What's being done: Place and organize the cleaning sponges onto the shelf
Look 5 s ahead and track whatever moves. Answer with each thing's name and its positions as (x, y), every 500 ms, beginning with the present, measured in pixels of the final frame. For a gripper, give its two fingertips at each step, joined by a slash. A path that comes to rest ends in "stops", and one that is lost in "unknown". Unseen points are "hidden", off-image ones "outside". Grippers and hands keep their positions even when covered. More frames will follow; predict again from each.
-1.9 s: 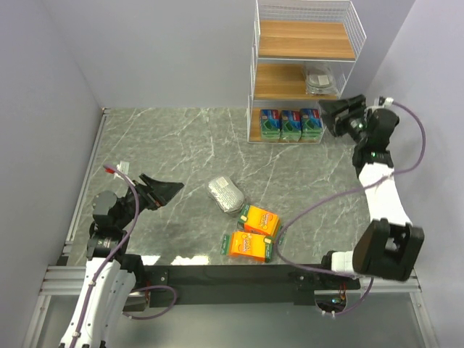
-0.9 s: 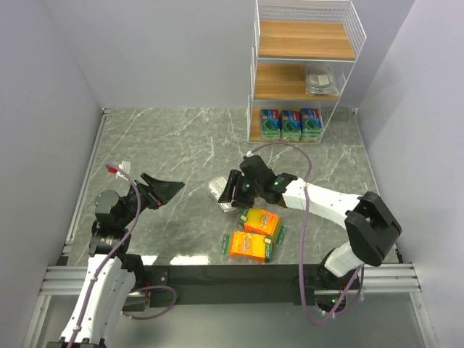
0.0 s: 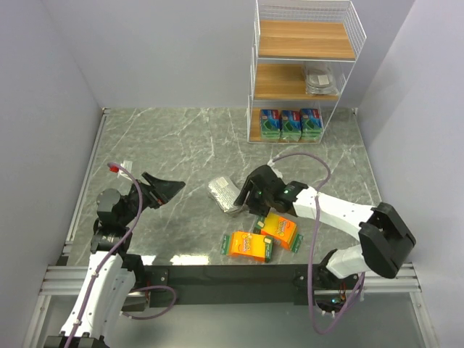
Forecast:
silver scrubber sponge pack: (225, 194) (225, 194) (224, 193) (239, 171) (262, 134) (279, 98) (286, 79) (283, 77) (280, 77) stops
robot's right gripper: (235, 203)/(250, 210) (233, 202)/(246, 212) (233, 200)/(237, 203) (248, 192)/(248, 192) (289, 145)/(289, 145) (297, 104)/(297, 104) (293, 89)/(293, 89) (287, 90)/(287, 90) (285, 79)/(286, 90) (282, 79)/(283, 90) (289, 101)/(292, 112)

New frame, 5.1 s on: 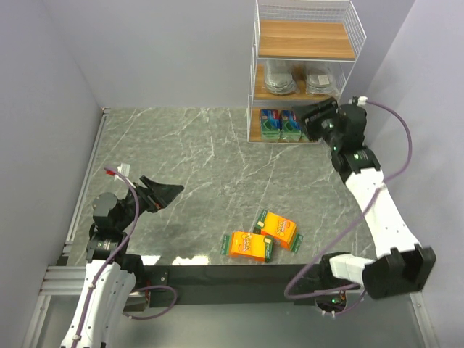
orange sponge box: (278, 230) (278, 230) (276, 229) (272, 227) (268, 223) (266, 221) (260, 224) (260, 224) (259, 224) (257, 220) (257, 194)
robot's right gripper: (293, 109)/(297, 119) (294, 198)/(303, 206) (291, 224)/(299, 230) (283, 224)/(289, 230) (277, 210)/(282, 216) (277, 213)/(284, 217) (271, 216)/(278, 219) (270, 215)/(278, 218) (266, 223)/(273, 225) (267, 220)/(267, 220) (267, 193)/(267, 193)

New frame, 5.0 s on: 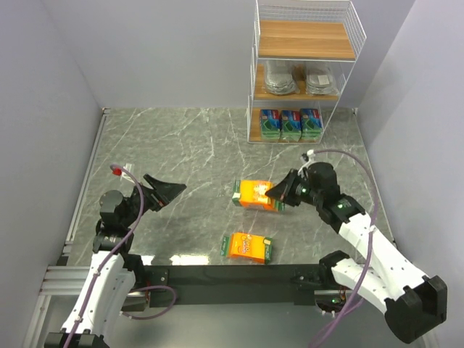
orange sponge box: (257, 195) (269, 128) (311, 62) (325, 40) (339, 17) (332, 23) (331, 22) (325, 27) stops
robot's right gripper: (267, 193)/(267, 193) (283, 130)/(283, 130) (325, 70)/(325, 70) (331, 44)/(331, 44) (348, 17)/(348, 17) (339, 27)/(339, 27) (339, 24)/(338, 26) (338, 20)/(335, 29) (339, 27)/(337, 36) (345, 26)/(343, 36) (337, 22)/(336, 31)

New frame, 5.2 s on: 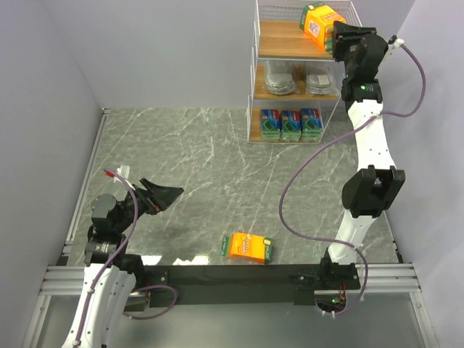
orange sponge box: (247, 246) (247, 246) (247, 246) (247, 246) (247, 246) (247, 246) (247, 246) (251, 247) (253, 220) (255, 188) (267, 185)
robot's left gripper: (171, 192)/(182, 188) (171, 193)/(182, 189) (171, 194)/(182, 189) (171, 194)/(181, 189) (173, 190)/(183, 185) (196, 200)/(209, 195) (222, 236)/(241, 237) (243, 239)/(245, 239) (245, 218)/(245, 218) (244, 184)/(244, 184) (258, 190)/(263, 180)
robot's right gripper: (335, 22)/(333, 31) (324, 22)/(323, 31) (315, 29)/(314, 38) (347, 35)/(346, 44) (296, 149)/(303, 156) (283, 205)/(293, 210) (285, 211)/(294, 216) stops

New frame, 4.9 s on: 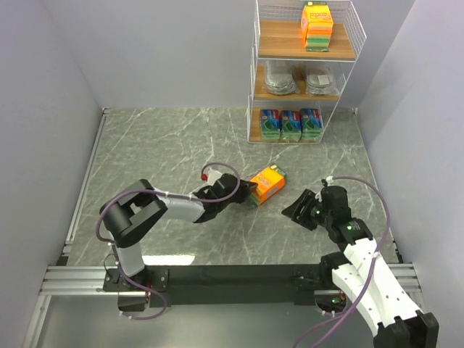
orange sponge box: (266, 184) (271, 187) (271, 187) (271, 187) (279, 193) (277, 191) (275, 189) (264, 188) (258, 188) stops
robot's left gripper: (256, 185)/(256, 183) (257, 195)/(264, 187) (250, 149)/(250, 149) (252, 179)/(252, 179) (269, 204)/(269, 204) (265, 192)/(265, 192) (254, 179)/(254, 179) (239, 185)/(239, 185) (231, 187)/(231, 187) (227, 190)/(227, 190) (225, 192)/(225, 192)
robot's right gripper: (283, 211)/(292, 217) (282, 210)/(291, 216) (295, 204)/(295, 204) (290, 190)/(290, 190) (285, 180)/(285, 180) (288, 174)/(306, 182) (276, 180)/(293, 188) (258, 181)/(274, 186) (250, 191)/(271, 188) (249, 201)/(271, 199) (252, 198)/(271, 200)

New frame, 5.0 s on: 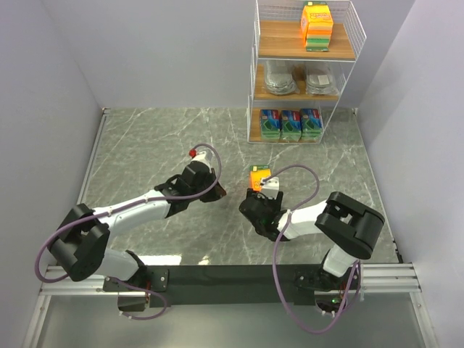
orange sponge box: (261, 186) (267, 170) (293, 119) (284, 26) (283, 27) (285, 23) (289, 20) (289, 19) (289, 19) (288, 27) (290, 29)
robot's left gripper: (225, 192)/(225, 192) (224, 190)/(224, 190) (221, 186)/(221, 186) (217, 189)/(217, 189) (215, 190)/(215, 190) (212, 192)/(212, 192) (211, 191)/(211, 191) (211, 191)/(211, 191) (211, 193)/(211, 193) stops
robot's right gripper: (253, 198)/(271, 200) (257, 185)/(276, 187) (277, 135)/(299, 137) (271, 48)/(295, 50) (274, 50)/(296, 52) (273, 46)/(295, 49) (278, 40)/(300, 44) (278, 38)/(299, 42) (276, 37)/(300, 41) (275, 37)/(300, 41) (279, 36)/(304, 41)

